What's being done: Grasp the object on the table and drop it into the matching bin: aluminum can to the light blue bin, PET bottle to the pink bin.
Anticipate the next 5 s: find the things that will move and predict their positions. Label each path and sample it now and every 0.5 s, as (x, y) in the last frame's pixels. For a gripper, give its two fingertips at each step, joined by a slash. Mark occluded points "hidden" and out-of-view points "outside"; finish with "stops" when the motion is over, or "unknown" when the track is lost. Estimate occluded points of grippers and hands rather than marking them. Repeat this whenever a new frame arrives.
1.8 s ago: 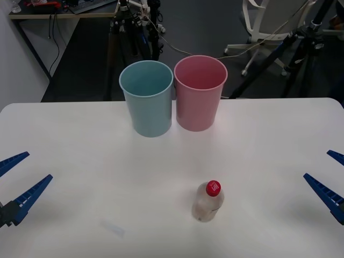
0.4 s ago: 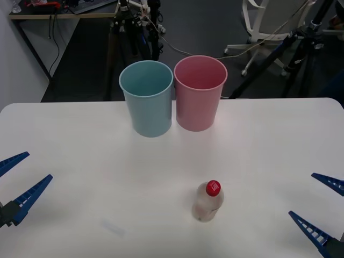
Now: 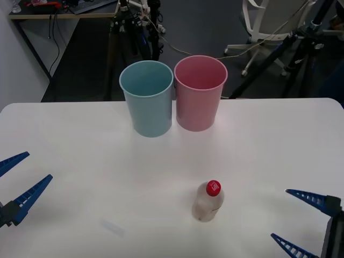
clear PET bottle with red cap: (208, 202) (208, 202) (208, 202) (208, 202) (208, 202) (209, 200) (214, 199) (224, 198) (242, 184) (258, 156) (282, 129)
robot's right gripper: (276, 235)/(289, 194) (252, 248)/(262, 206) (225, 236)/(235, 198) (199, 224)/(213, 189) (193, 219)/(207, 185) (190, 213)/(203, 180) (197, 198)/(201, 190) (209, 199)/(212, 191) (231, 183)/(236, 176) (244, 151)/(250, 146) (275, 130)/(281, 124)

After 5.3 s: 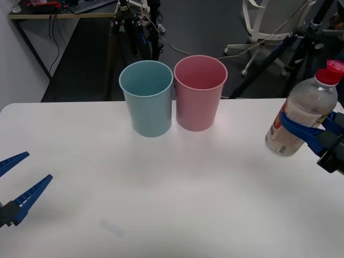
clear PET bottle with red cap: (302, 113) (281, 64) (246, 37) (220, 28) (207, 25) (203, 46) (197, 83) (200, 98) (203, 97) (202, 99) (201, 100)
robot's right gripper: (286, 109)/(292, 103) (265, 62)/(271, 58) (230, 36)/(236, 33) (207, 26)/(213, 24) (198, 23)/(204, 21) (196, 28)/(203, 25) (183, 32)/(210, 23) (183, 31)/(210, 22) (195, 31)/(223, 21) (215, 43)/(244, 29) (238, 75)/(267, 59)

